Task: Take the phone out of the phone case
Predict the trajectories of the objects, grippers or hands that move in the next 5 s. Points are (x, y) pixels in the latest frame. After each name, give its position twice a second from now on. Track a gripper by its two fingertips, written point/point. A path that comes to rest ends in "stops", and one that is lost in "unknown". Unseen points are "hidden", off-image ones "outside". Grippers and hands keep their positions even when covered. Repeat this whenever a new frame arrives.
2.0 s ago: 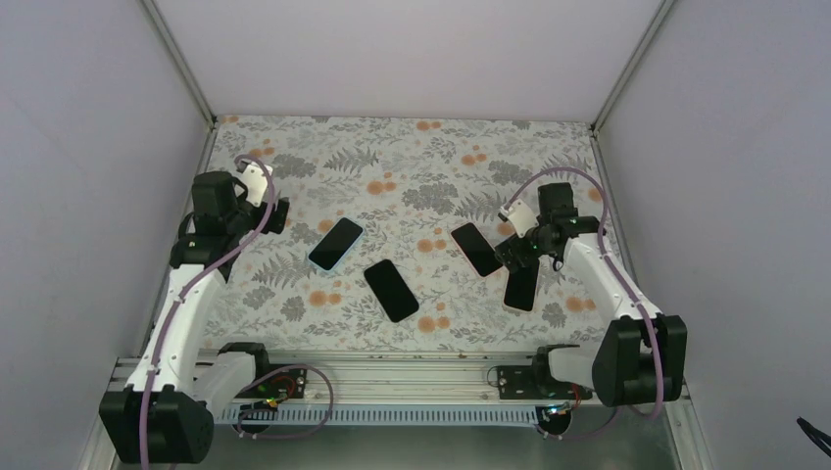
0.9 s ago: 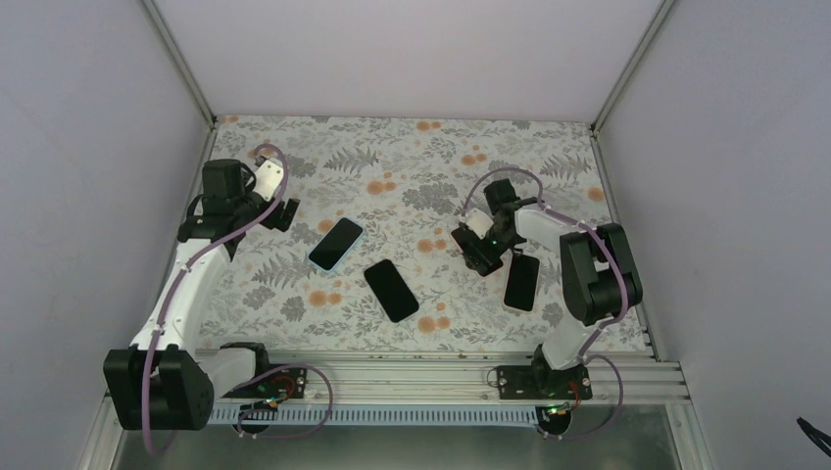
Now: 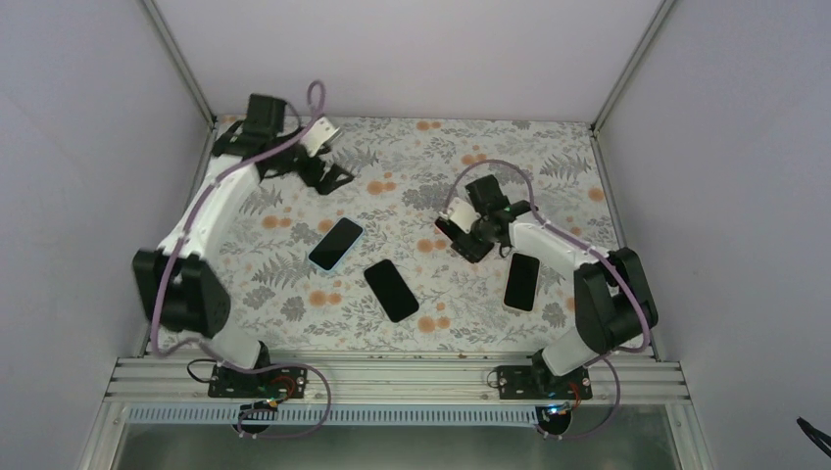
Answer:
black phone with dark blue edge: (461, 238) (421, 203) (411, 200) (407, 206) (408, 220) (407, 226) (402, 227) (396, 255) (408, 242) (408, 238) (403, 230)
pink phone case: (461, 238) (421, 203) (411, 200) (407, 206) (408, 220) (407, 226) (402, 227) (396, 255) (408, 242) (408, 238) (403, 230)
robot's left gripper: (330, 152)/(353, 179) (385, 185)/(398, 198) (393, 192)/(400, 198) (392, 199)/(393, 200) (388, 213)/(389, 217) (393, 224)/(393, 228) (387, 230)/(387, 234) (384, 250)/(383, 254) (395, 235)/(395, 239) (395, 231)/(395, 235) (393, 226)/(393, 230)
robot's right gripper: (458, 250)/(475, 225) (422, 222)/(439, 192) (404, 217)/(420, 187) (424, 241)/(436, 198) (445, 251)/(447, 208) (433, 239)/(433, 203) (443, 197)/(444, 167) (453, 225)/(453, 192) (442, 255)/(442, 221) (439, 245)/(440, 216) (435, 234)/(439, 208)

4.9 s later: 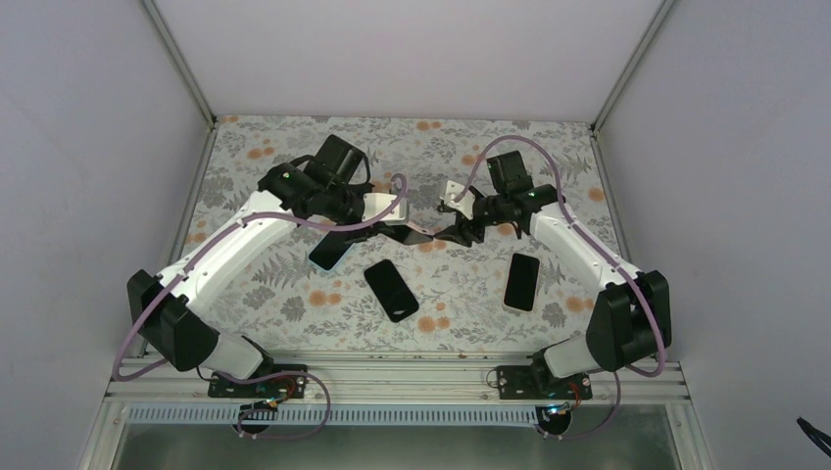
black phone with dark blue edge: (404, 231) (399, 226) (392, 225) (417, 180) (427, 99) stops
pink phone case: (404, 231) (399, 226) (392, 225) (417, 180) (427, 99) stops
robot's left gripper: (394, 227)/(393, 231) (390, 221)/(390, 225) (382, 218)/(382, 221) (386, 138)/(394, 178) (435, 127)/(445, 172) (434, 107)/(452, 148) (424, 105)/(444, 144) (418, 101)/(439, 139) (413, 106)/(435, 137) (416, 108)/(435, 126) (424, 114)/(434, 122)
robot's right gripper: (435, 235)/(439, 209) (424, 227)/(429, 199) (401, 227)/(401, 220) (418, 208)/(418, 206) (435, 116)/(436, 115) (434, 116)/(435, 116) (434, 116)/(435, 115) (433, 116)/(434, 115) stops

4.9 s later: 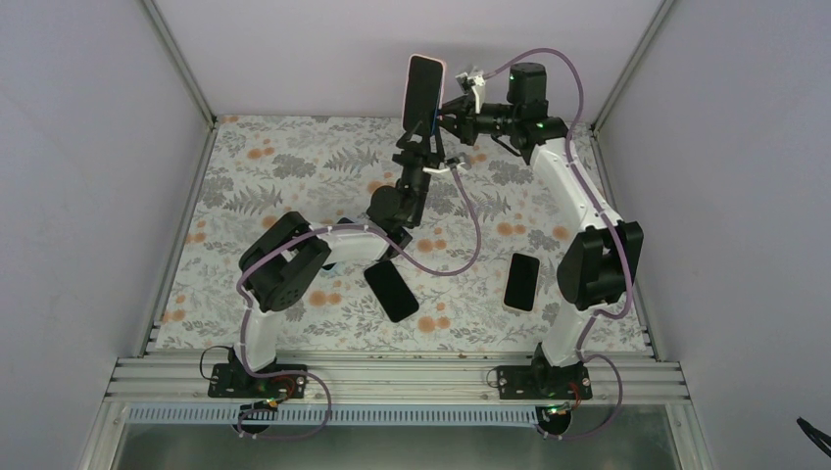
black phone with dark blue edge: (423, 95) (431, 93) (421, 109) (355, 104) (288, 163) (281, 210) (293, 225) stops
pink phone case: (423, 95) (432, 93) (423, 110) (464, 141) (474, 166) (469, 186) stops
robot's left gripper: (423, 113)/(433, 121) (429, 118)/(434, 122) (422, 128)/(425, 131) (363, 128)/(364, 129) (295, 171)/(296, 172) (282, 213)/(282, 215) (296, 229)/(297, 248) (305, 213)/(308, 253) (350, 190)/(357, 233) stops
robot's right gripper: (428, 119)/(429, 118) (431, 121)/(432, 120) (430, 127)/(431, 126) (464, 158)/(466, 158) (480, 182)/(482, 181) (479, 203)/(480, 203) (481, 203)/(486, 201) (491, 211)/(520, 192) (515, 264)/(534, 251) (547, 284)/(548, 283) (539, 276)/(540, 276)

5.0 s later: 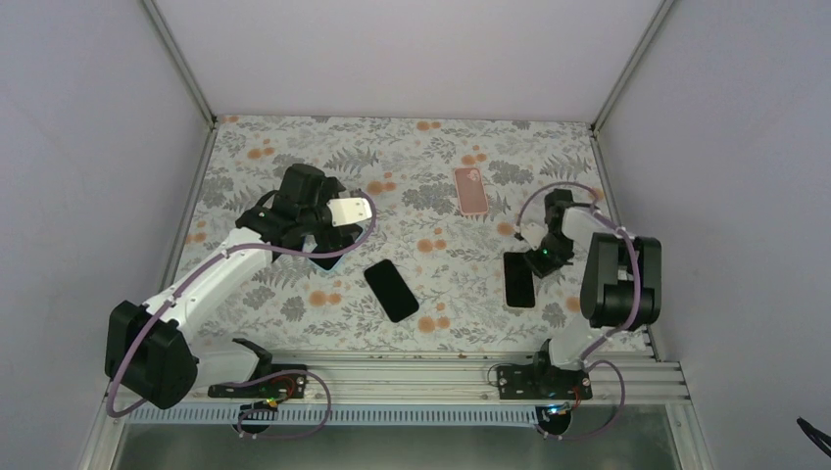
phone in cream case: (519, 279) (497, 278) (497, 278) (497, 278) (497, 278) (497, 278) (497, 270) (474, 232) (446, 204) (427, 199) (419, 197)
robot's left gripper: (344, 190)/(356, 232) (339, 188)/(352, 230) (334, 185)/(348, 227) (334, 187)/(348, 228) (332, 187)/(347, 228) (332, 191)/(346, 231) (353, 183)/(363, 224) (403, 180)/(407, 208) (411, 188)/(414, 202) (411, 185)/(414, 196) (412, 194)/(413, 197)
robot's right gripper: (535, 273)/(536, 272) (468, 253)/(476, 243) (485, 295)/(492, 258) (496, 299)/(501, 262) (500, 294)/(505, 259) (500, 296)/(503, 262) (503, 291)/(508, 265) (475, 242)/(484, 212) (448, 221)/(459, 192) (430, 218)/(440, 189) (422, 212)/(432, 182)

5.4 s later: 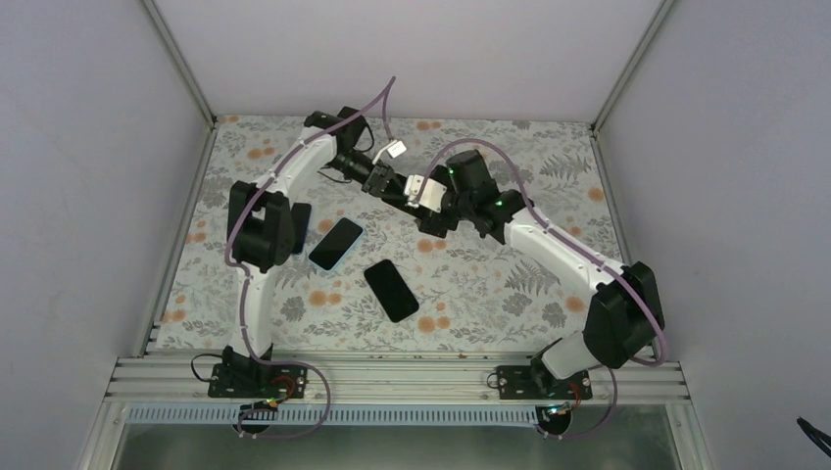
phone in cream case: (414, 196) (413, 209) (417, 218) (424, 219) (430, 233) (432, 242) (431, 239) (432, 236) (427, 225) (419, 223) (402, 226)
robot's left gripper: (410, 195)/(410, 197) (401, 195)/(401, 198) (409, 212)/(408, 215) (417, 212)/(417, 216) (419, 212)/(419, 216) (421, 235)/(420, 239) (420, 233)/(419, 237) (421, 231)/(420, 235) (419, 221)/(418, 225) (415, 212)/(414, 217) (398, 223)/(397, 227)
robot's right gripper: (417, 219)/(429, 178) (456, 230)/(459, 190) (454, 234)/(451, 201) (450, 226)/(449, 196) (459, 205)/(459, 180) (465, 216)/(467, 189) (461, 256)/(461, 227) (458, 248)/(459, 220) (456, 230)/(461, 205) (442, 218)/(448, 191) (411, 233)/(410, 205)

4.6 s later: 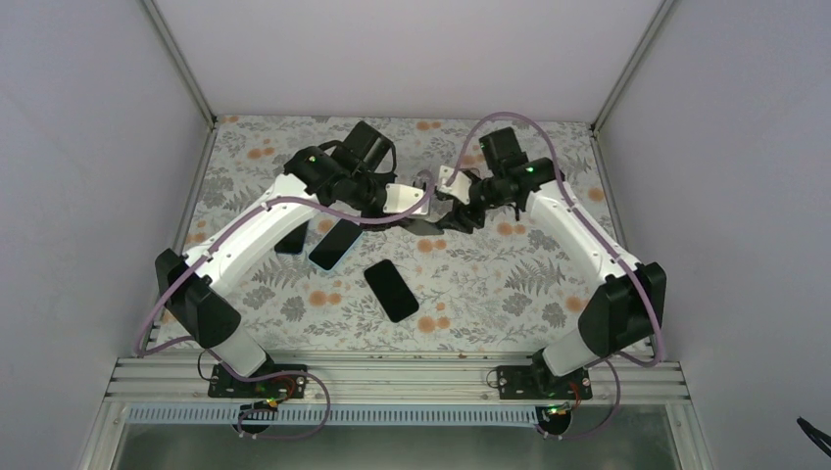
phone in cream case: (417, 223) (398, 226) (386, 219) (396, 153) (407, 87) (409, 68) (410, 52) (412, 37) stops
robot's left gripper: (411, 218)/(411, 222) (392, 222)/(392, 226) (392, 198)/(391, 230) (406, 105)/(416, 160) (408, 69)/(433, 116) (410, 70)/(437, 110) (393, 56)/(425, 93) (396, 47)/(429, 83) (395, 43)/(431, 80) (394, 43)/(429, 83) (388, 46)/(426, 79)
robot's right gripper: (434, 226)/(437, 198) (405, 232)/(402, 208) (396, 233)/(395, 231) (420, 187)/(420, 185) (423, 95)/(425, 93) (423, 81)/(425, 80) (425, 62)/(427, 61) stops

